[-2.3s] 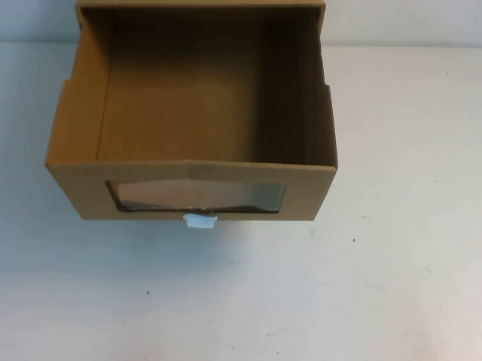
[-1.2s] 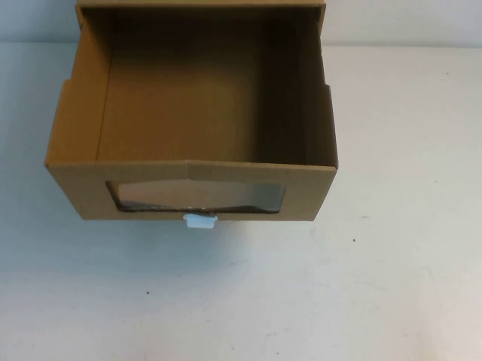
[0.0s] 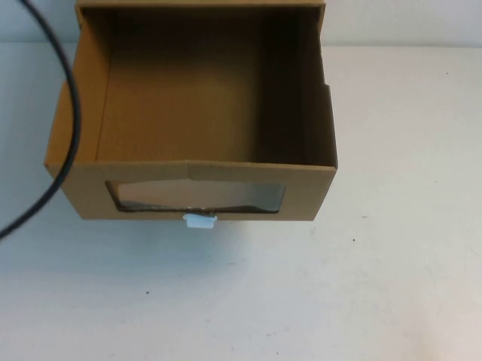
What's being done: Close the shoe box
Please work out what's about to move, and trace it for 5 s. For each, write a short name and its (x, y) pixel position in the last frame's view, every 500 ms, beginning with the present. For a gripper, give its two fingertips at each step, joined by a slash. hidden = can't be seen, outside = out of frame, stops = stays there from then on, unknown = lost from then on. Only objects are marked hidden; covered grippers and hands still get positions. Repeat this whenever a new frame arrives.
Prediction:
brown cardboard shoe box drawer: (196, 113) (196, 113) (196, 113) (196, 113) (196, 113) (196, 113) (196, 113) (196, 113) (197, 109) (197, 105) (198, 101)
right gripper: outside outside outside outside (480, 277)/(474, 296) (407, 227)/(409, 246) (247, 238)/(257, 261) (194, 196)/(203, 214) (187, 184)/(195, 204) (180, 170)/(186, 190) (171, 153)/(178, 173)

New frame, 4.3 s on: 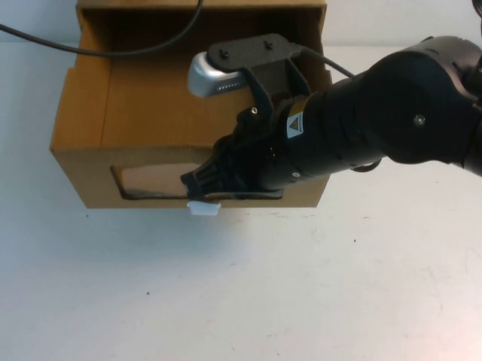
brown cardboard shoe box drawer: (197, 106) (198, 102) (198, 99) (200, 89) (201, 75) (201, 65) (200, 62) (198, 60) (198, 59) (199, 57) (198, 55)
right gripper: (183, 177)/(190, 197) (175, 159)/(181, 180) (166, 142)/(172, 163) (189, 103)/(193, 123) (188, 60)/(191, 83) (182, 35)/(186, 56) (179, 39)/(183, 60) (178, 50)/(181, 71) (179, 37)/(181, 59) (180, 25)/(181, 48) (186, 14)/(187, 37)

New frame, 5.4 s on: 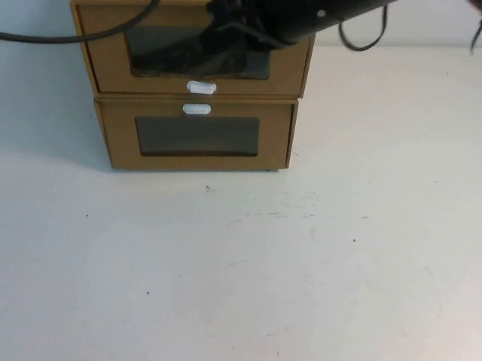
right gripper: (209, 8)/(210, 30) (432, 131)/(435, 153) outside outside outside (480, 330)/(476, 343) outside outside outside outside outside

